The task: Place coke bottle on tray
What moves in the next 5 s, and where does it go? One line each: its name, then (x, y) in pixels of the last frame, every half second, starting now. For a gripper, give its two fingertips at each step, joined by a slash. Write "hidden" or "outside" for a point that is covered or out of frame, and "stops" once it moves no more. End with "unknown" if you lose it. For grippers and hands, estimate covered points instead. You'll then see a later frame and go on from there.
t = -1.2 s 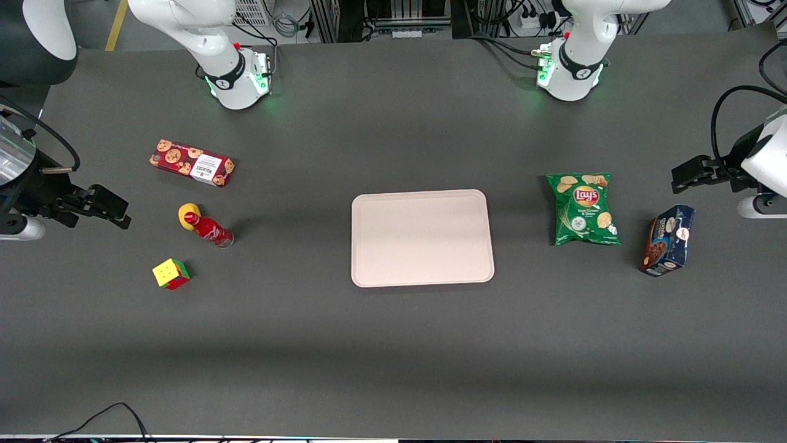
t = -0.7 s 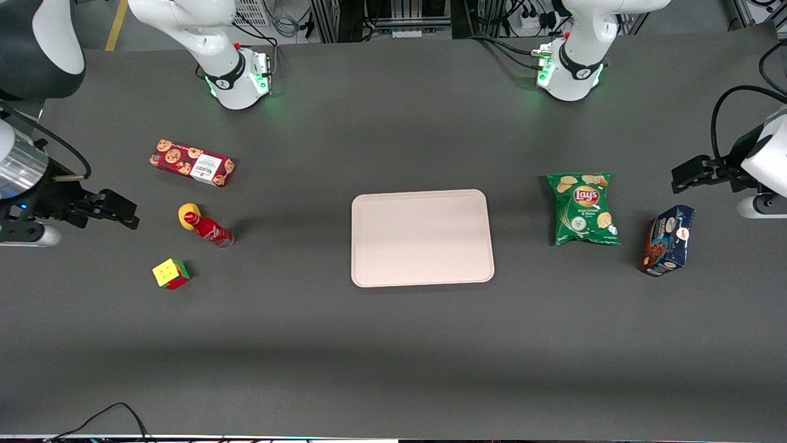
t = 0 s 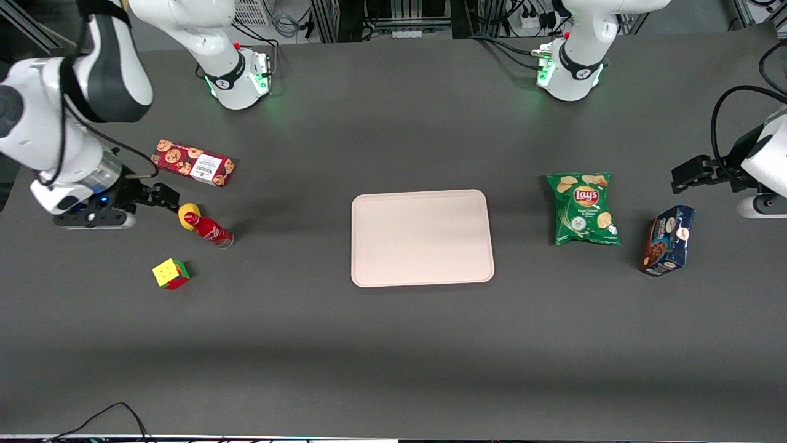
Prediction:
red coke bottle: (211, 230) (211, 230) (211, 230) (211, 230) (209, 231) (210, 227) (230, 217) (297, 206) (357, 220) (366, 236) (366, 237)
gripper: (137, 211)/(176, 210) (164, 205)/(200, 203) (171, 213)/(206, 210) (176, 217)/(210, 214) (185, 220)/(203, 217) (187, 222)/(198, 221) (200, 204)/(213, 203) (281, 183)/(295, 183) (349, 209)/(362, 210) (357, 225)/(369, 226) (358, 225)/(370, 226)

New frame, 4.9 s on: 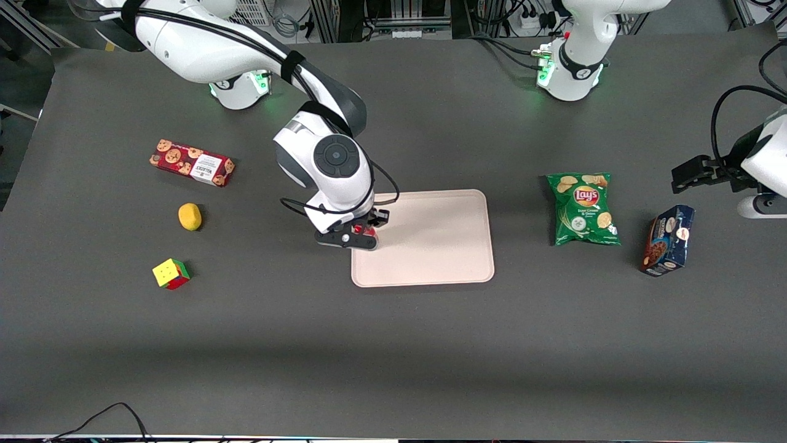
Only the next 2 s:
gripper: (358, 225)/(370, 226) (354, 228)/(377, 231) (332, 237)/(368, 246) (225, 247)/(265, 260) (102, 236)/(144, 242)

